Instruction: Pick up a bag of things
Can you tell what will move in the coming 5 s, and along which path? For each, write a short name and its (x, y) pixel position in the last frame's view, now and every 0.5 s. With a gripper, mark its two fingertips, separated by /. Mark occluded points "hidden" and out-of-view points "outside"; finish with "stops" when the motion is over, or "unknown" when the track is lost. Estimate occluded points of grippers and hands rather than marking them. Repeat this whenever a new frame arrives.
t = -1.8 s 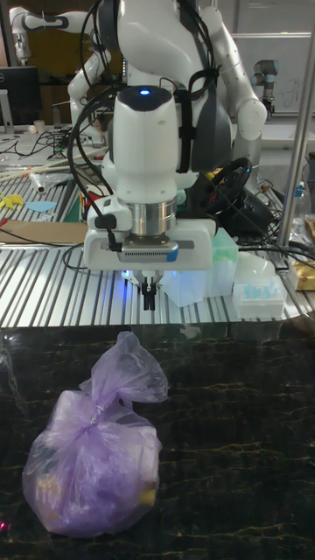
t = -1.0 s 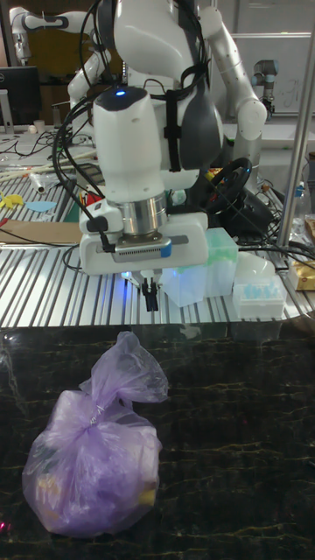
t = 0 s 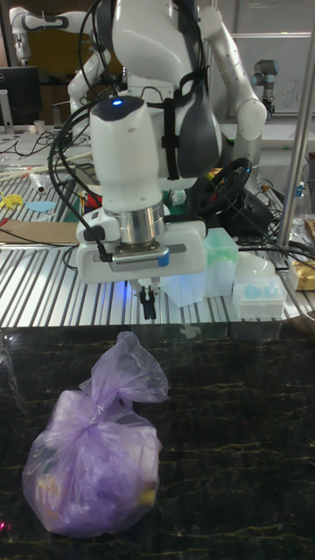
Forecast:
robot gripper: (147, 318)/(154, 318) (142, 325)/(149, 324) (137, 331)/(144, 330) (132, 336)/(138, 337) (130, 339)/(137, 339) (131, 339)/(137, 339) (131, 340)/(137, 340) (129, 342)/(136, 342) (123, 353)/(129, 353) (114, 366)/(121, 367) (109, 375)/(116, 376)

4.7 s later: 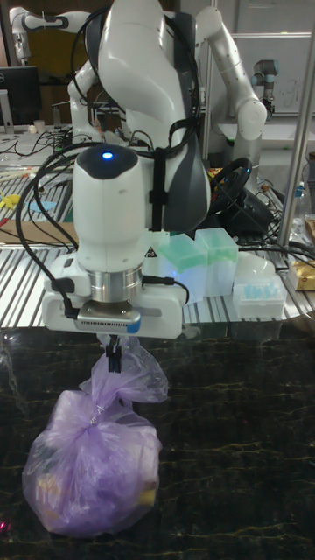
robot gripper: (111, 372)/(118, 372) (107, 378)/(114, 378) (103, 384)/(110, 385) (94, 387)/(114, 388) (85, 388)/(122, 390) (76, 387)/(132, 391) (76, 389)/(132, 393) (77, 390)/(133, 395) (78, 392)/(133, 398) (74, 403)/(130, 409) (70, 415)/(126, 421)

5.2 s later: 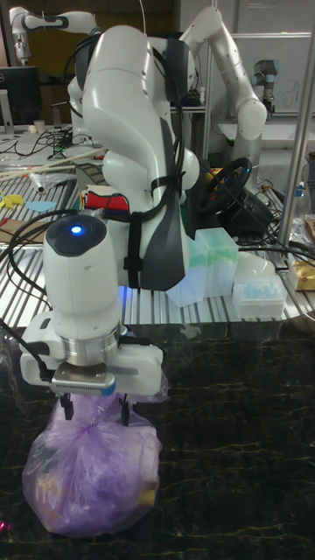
filled purple plastic bag: (97, 451) (98, 451) (98, 452) (98, 452) (99, 452) (99, 452) (99, 452) (100, 453) (100, 453) (103, 441) (106, 432)
robot gripper: (69, 419)/(125, 425) (72, 420)/(122, 426) (74, 421)/(118, 426) (77, 422)/(115, 426) (79, 423)/(111, 427) (82, 424)/(108, 427) (84, 426)/(105, 427) (87, 427)/(101, 428) (90, 428)/(98, 428) (91, 410)/(99, 411) (92, 396)/(100, 397)

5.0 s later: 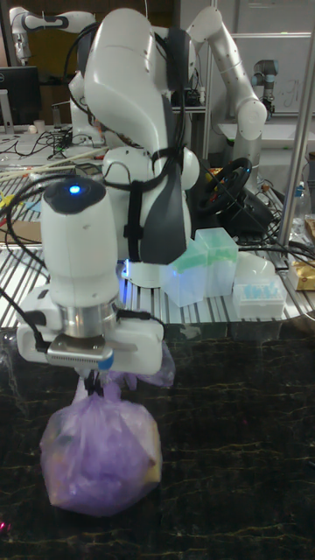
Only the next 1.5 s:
filled purple plastic bag: (106, 432) (108, 414) (110, 396) (112, 377)
robot gripper: (92, 396)/(100, 397) (93, 377)/(102, 378) (94, 359)/(104, 359) (96, 340)/(105, 340)

